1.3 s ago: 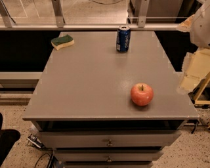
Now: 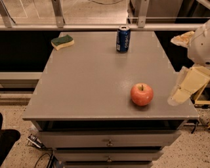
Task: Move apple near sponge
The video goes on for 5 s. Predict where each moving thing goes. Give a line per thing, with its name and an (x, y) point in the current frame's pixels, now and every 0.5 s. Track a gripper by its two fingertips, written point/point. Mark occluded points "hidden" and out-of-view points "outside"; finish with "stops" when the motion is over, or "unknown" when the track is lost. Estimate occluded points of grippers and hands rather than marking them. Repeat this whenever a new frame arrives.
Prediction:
red apple: (142, 94) (142, 94) (142, 94) (142, 94) (142, 94) (142, 94) (142, 94) (141, 93) (140, 92) (136, 85) (126, 65)
robot gripper: (171, 102)/(171, 41) (161, 109)/(166, 51) (152, 112)/(159, 58) (145, 112)/(153, 63) (139, 113)/(147, 66) (135, 110)/(141, 71) (130, 101)/(135, 78) (129, 99)/(133, 80) (128, 97)/(132, 79) (124, 90)/(127, 71) (113, 72)/(117, 51)

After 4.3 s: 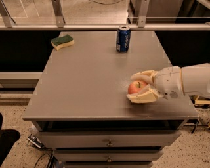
red apple: (139, 91) (130, 72) (112, 50) (90, 30) (74, 24) (65, 24) (65, 24) (65, 26) (66, 30) (69, 34) (73, 39)
robot gripper: (128, 96)/(131, 78) (117, 78)/(120, 58) (98, 56)/(102, 35) (75, 34)/(80, 13) (60, 28)/(64, 9) (53, 28)/(56, 10) (53, 28)/(55, 10) (54, 29)/(56, 14) (56, 32)/(59, 19) (60, 37)/(63, 24) (63, 40)/(67, 29)

